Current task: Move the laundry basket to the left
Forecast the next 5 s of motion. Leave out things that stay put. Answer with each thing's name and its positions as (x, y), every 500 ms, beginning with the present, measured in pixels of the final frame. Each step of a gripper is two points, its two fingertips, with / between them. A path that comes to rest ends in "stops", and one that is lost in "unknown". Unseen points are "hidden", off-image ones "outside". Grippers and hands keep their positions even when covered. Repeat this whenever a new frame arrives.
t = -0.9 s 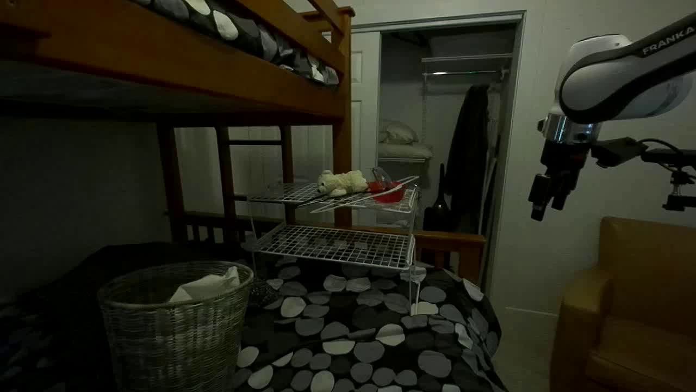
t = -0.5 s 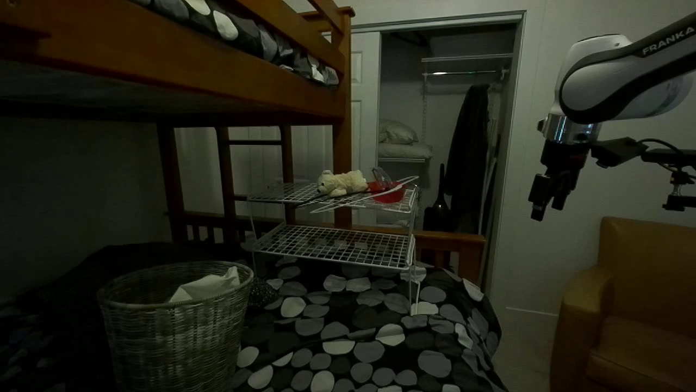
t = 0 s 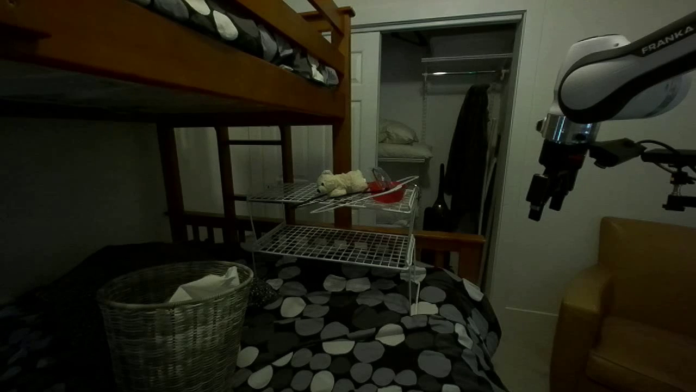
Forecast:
woven wicker laundry basket: (176, 331) (176, 331) (176, 331) (176, 331) (176, 331) (176, 331) (176, 331) (176, 331) (172, 334) (167, 327) (189, 315)
gripper: (554, 210)/(535, 220) (457, 233)/(431, 231) (428, 230)/(399, 227) (389, 271)/(352, 262) (310, 286)/(272, 277) (287, 290)/(248, 275) (257, 302)/(219, 283) (245, 324)/(213, 313) (236, 326)/(226, 324) (234, 316)/(228, 314) (260, 283)/(254, 281)

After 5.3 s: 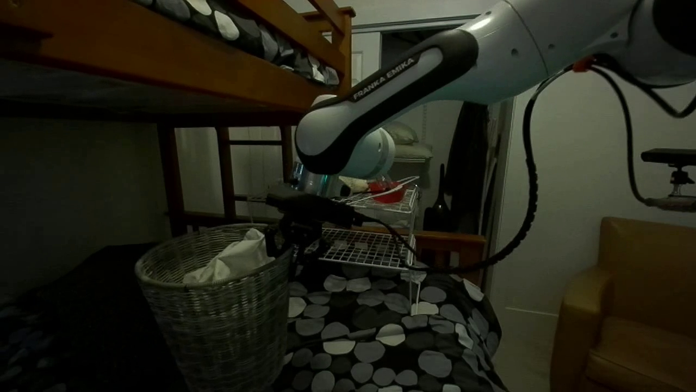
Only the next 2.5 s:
woven wicker laundry basket: (219, 308) (242, 319) (265, 329) (279, 343) (275, 363) (272, 376)
gripper: (290, 278)/(284, 277) (342, 270)/(336, 268) (361, 283)/(355, 282) (360, 311)/(352, 310) (379, 313)/(371, 312) (387, 355)/(380, 356)

